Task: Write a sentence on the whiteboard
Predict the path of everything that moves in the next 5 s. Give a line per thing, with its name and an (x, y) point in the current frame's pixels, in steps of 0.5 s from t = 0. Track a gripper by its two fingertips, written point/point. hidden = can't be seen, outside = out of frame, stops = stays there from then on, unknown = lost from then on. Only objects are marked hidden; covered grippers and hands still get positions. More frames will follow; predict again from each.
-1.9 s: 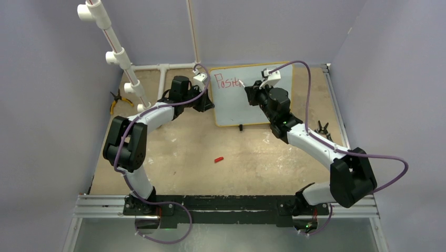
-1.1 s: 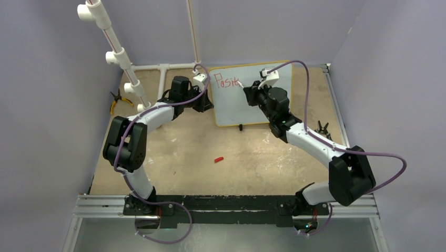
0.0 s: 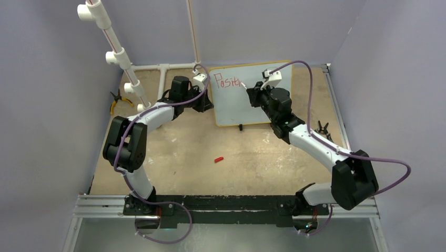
robot's right gripper: (249, 88)/(250, 88) (249, 89)/(250, 89) (251, 93)/(251, 93) (251, 86)/(252, 85) (252, 85)/(253, 85) (252, 87)/(253, 87) (256, 85)/(256, 85) (256, 83)/(257, 83) (255, 84)/(256, 84) (256, 90)/(257, 90) (258, 88)/(259, 88)

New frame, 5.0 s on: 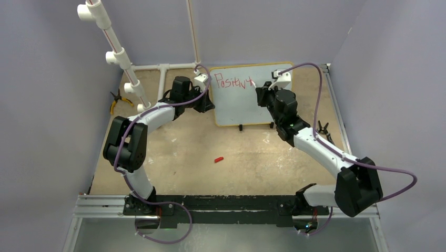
white marker with red ink: (257, 90) (258, 89) (258, 89) (258, 95) (258, 92) (259, 89) (261, 88) (262, 88) (265, 89) stops
robot's right gripper: (258, 87)/(259, 87) (259, 86)/(260, 86) (260, 86)/(261, 86) (260, 93)/(261, 93) (260, 90)/(260, 90) (261, 88)/(261, 88) (263, 84)/(263, 84) (263, 86)/(264, 86) (265, 92)/(265, 92) (270, 88)/(270, 88) (270, 89)/(271, 89)

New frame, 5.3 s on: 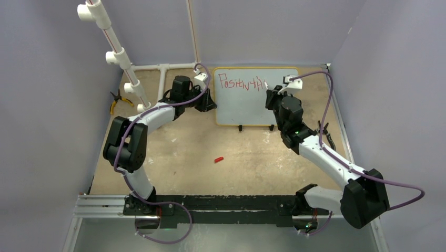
white marker with red ink: (268, 91) (265, 96) (262, 100) (263, 99) (265, 100) (278, 101) (280, 98) stops
robot's left gripper: (215, 105)/(217, 106) (216, 105)/(217, 106) (216, 105)/(217, 106) (216, 105)/(218, 106) (215, 101)/(220, 105) (213, 92)/(221, 96) (213, 93)/(220, 97) (215, 95)/(219, 98) (216, 96)/(220, 98) (215, 96)/(220, 98) (219, 96)/(222, 98)
robot's right gripper: (270, 90)/(270, 90) (267, 95)/(267, 95) (263, 98)/(264, 98) (262, 100)/(262, 100) (266, 97)/(266, 96) (282, 99)/(282, 99) (280, 95)/(281, 95) stops

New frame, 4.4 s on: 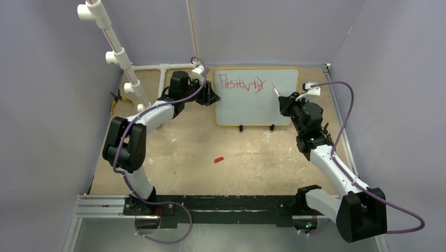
robot's left gripper: (215, 96)/(220, 98) (218, 96)/(222, 98) (222, 98)/(225, 100) (223, 99)/(225, 101) stops

